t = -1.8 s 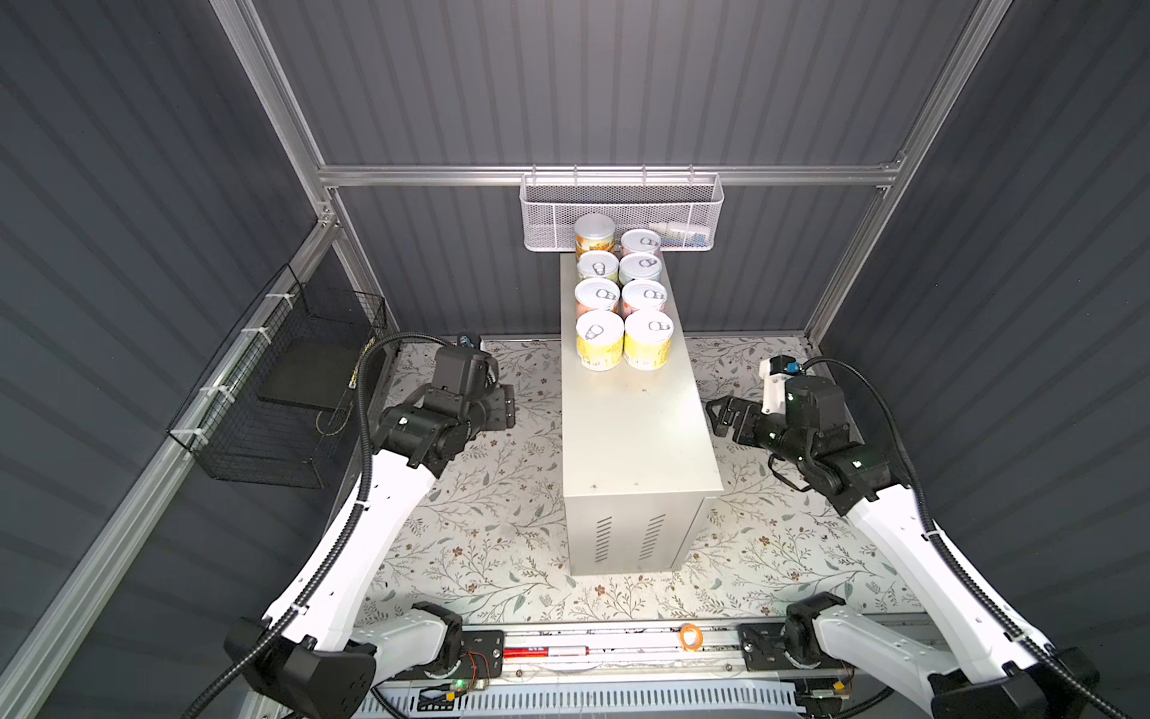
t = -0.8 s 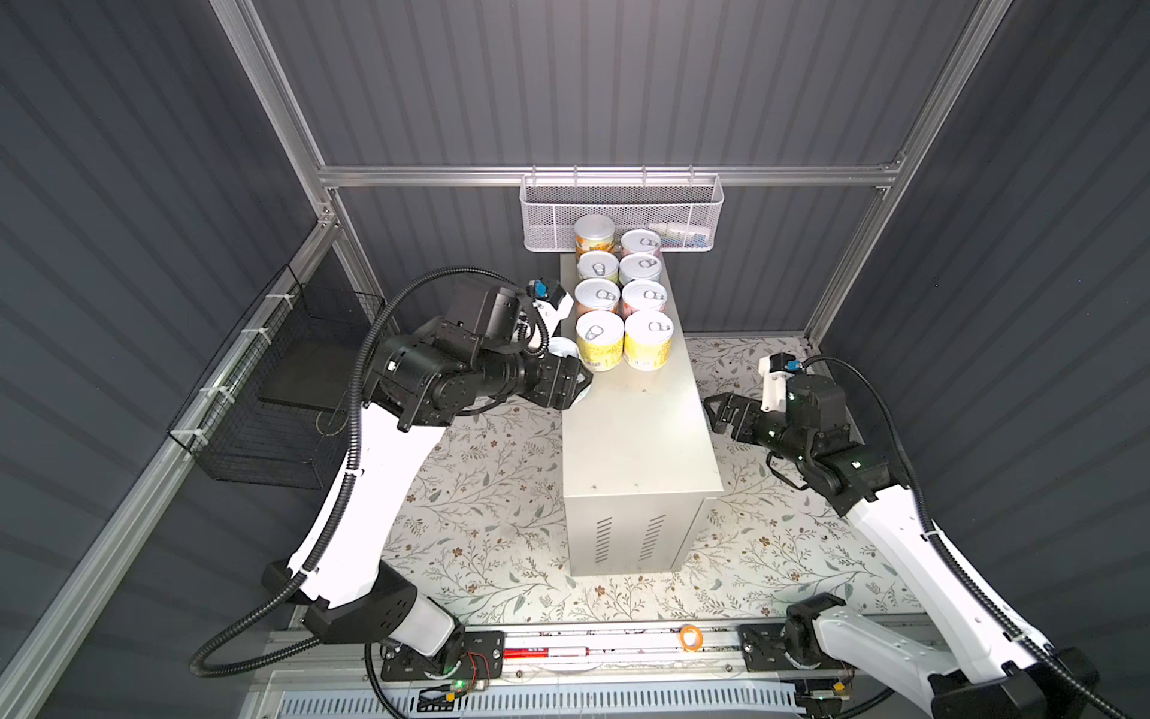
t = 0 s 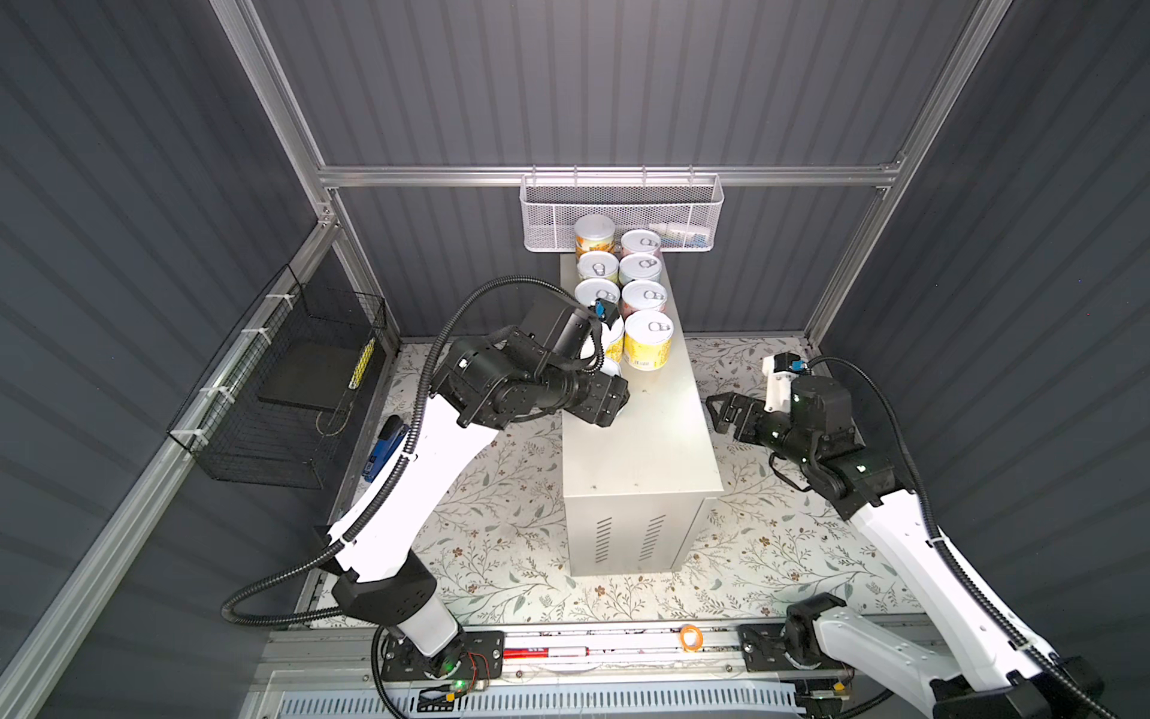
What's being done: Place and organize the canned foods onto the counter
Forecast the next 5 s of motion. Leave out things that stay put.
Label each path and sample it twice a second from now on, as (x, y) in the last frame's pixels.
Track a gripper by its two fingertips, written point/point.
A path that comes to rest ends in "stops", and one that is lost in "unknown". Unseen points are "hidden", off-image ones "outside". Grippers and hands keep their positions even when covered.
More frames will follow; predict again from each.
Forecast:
robot's left gripper: (586, 378)/(625, 398) (588, 375)/(629, 395) (586, 357)/(638, 382) (547, 339)/(602, 364) (538, 386)/(562, 397) (566, 399)/(592, 411) (573, 395)/(600, 407) (557, 392)/(605, 412) (470, 426)/(530, 433) (465, 420)/(518, 414) (486, 414)/(532, 407)
robot's right gripper: (709, 397)/(748, 405) (710, 397)/(749, 405) (710, 397)/(749, 405) (712, 396)/(751, 404) (710, 397)/(748, 407) (706, 399)/(743, 409) (706, 398)/(743, 408) (703, 401)/(741, 411) (684, 405)/(721, 414) (670, 386)/(705, 397) (665, 397)/(699, 409)

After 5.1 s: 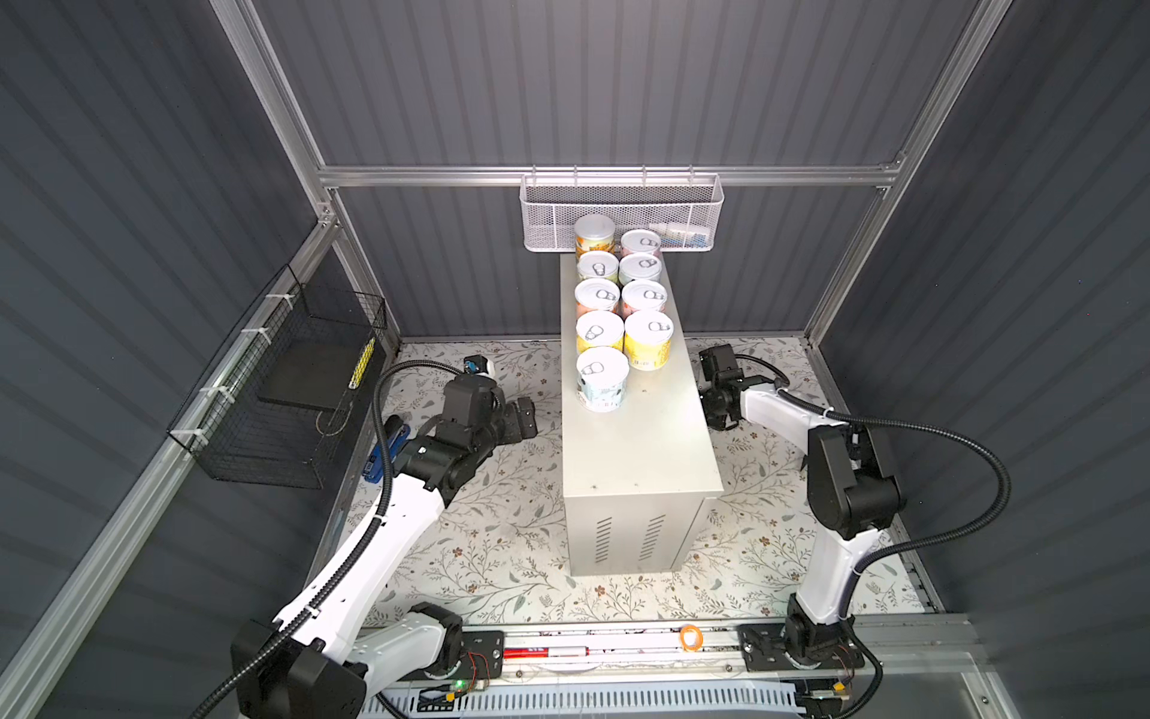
white and pale teal can: hidden hidden hidden hidden hidden hidden hidden hidden hidden (754, 418) (747, 392)
robot's right gripper: (664, 399)/(697, 412) (662, 402)/(693, 417) (669, 413)/(703, 426) (672, 414)/(707, 426) (667, 408)/(701, 420) (667, 416)/(699, 426) (671, 418)/(699, 424) (677, 427)/(706, 433) (698, 426)/(730, 433) (740, 399)/(776, 407) (726, 369)/(766, 368)

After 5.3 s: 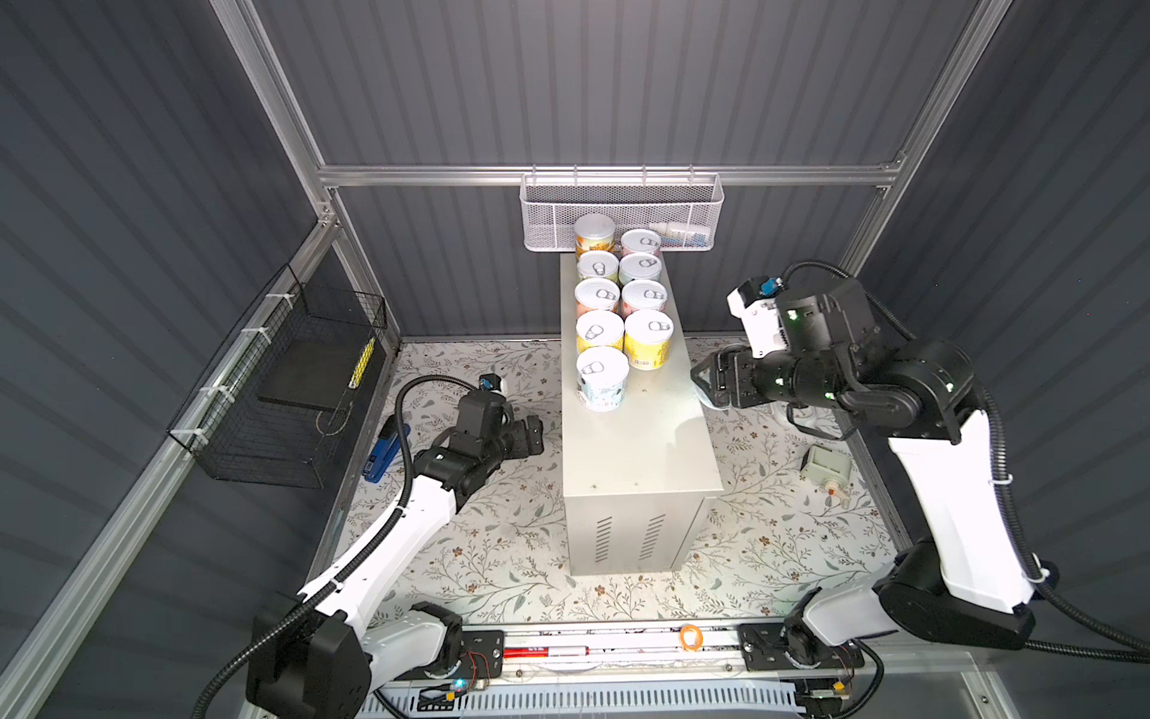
white and pale teal can: (717, 381) (688, 390) (676, 391) (672, 388) (671, 385) (673, 385) (675, 385) (674, 385) (672, 385) (663, 383) (658, 379)
robot's right gripper: (689, 372)/(729, 365) (661, 384)/(699, 374) (649, 389)/(686, 378) (646, 387)/(683, 375) (638, 386)/(677, 372) (637, 384)/(680, 369) (665, 398)/(709, 379) (674, 416)/(697, 406) (670, 406)/(690, 397) (657, 403)/(678, 394) (650, 402)/(674, 391)

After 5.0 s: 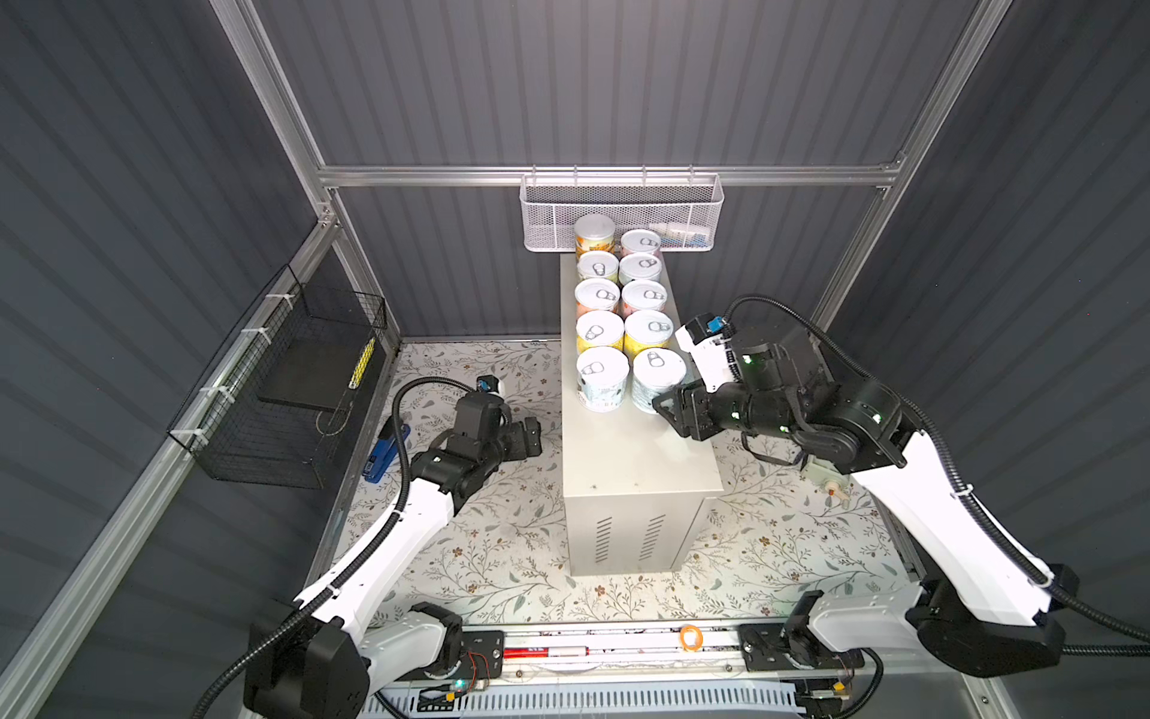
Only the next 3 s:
robot's left gripper: (495, 431)/(538, 427) (494, 431)/(538, 426) (469, 430)/(516, 420) (441, 449)/(488, 440) (429, 454)/(472, 445) (432, 442)/(475, 434) (432, 443)/(475, 435)
robot's right gripper: (650, 402)/(674, 391) (651, 400)/(676, 389) (742, 398)/(796, 397) (726, 433)/(775, 438) (729, 426)/(776, 432) (756, 419)/(800, 426) (763, 425)/(807, 435)

